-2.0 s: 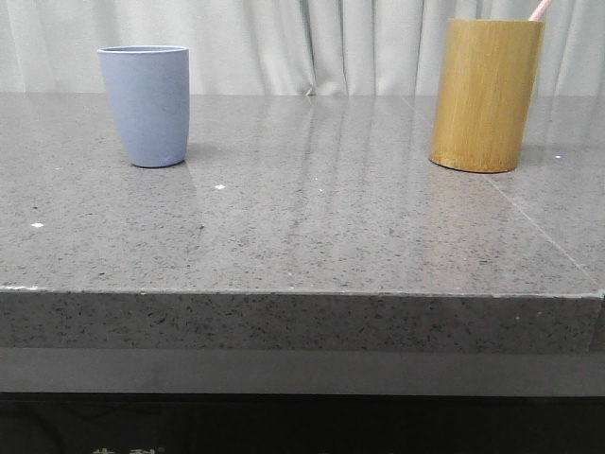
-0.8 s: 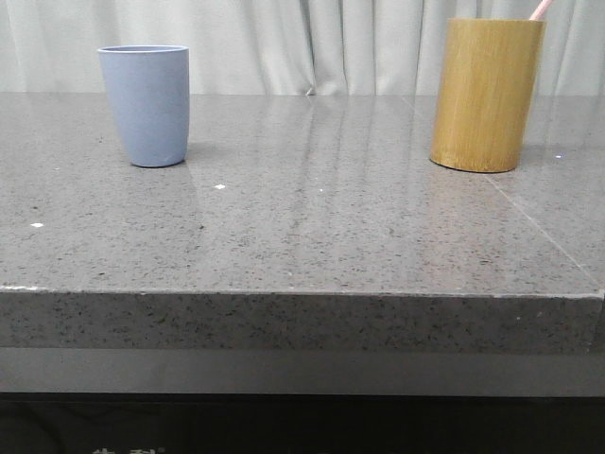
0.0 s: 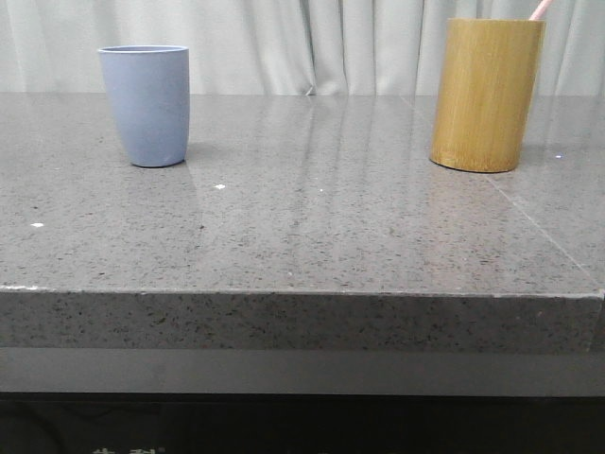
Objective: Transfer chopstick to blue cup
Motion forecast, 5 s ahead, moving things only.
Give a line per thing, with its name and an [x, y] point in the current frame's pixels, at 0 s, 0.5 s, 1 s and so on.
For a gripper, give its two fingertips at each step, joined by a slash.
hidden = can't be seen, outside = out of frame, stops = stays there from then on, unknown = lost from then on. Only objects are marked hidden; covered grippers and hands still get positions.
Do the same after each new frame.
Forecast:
blue cup: [147, 104] [147, 104] [147, 104] [147, 104] [149, 103] [151, 101] [188, 69] [309, 79] [317, 102] [323, 106] [323, 106]
black robot gripper: outside outside outside [34, 16]/[112, 18] [83, 62]/[128, 62] [107, 74]/[123, 74] [142, 38]/[160, 39] [264, 54]/[283, 55] [274, 76]/[296, 78] [271, 35]/[319, 40] outside

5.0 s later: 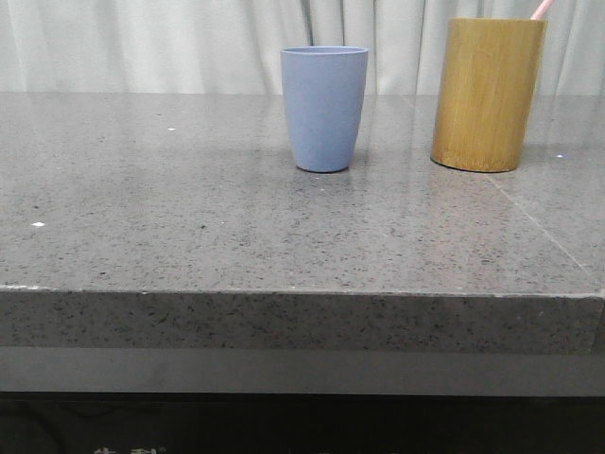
pink chopstick: [520, 42] [520, 42] [520, 42] [520, 42] hidden hidden [320, 2] [332, 24] [347, 51] stops

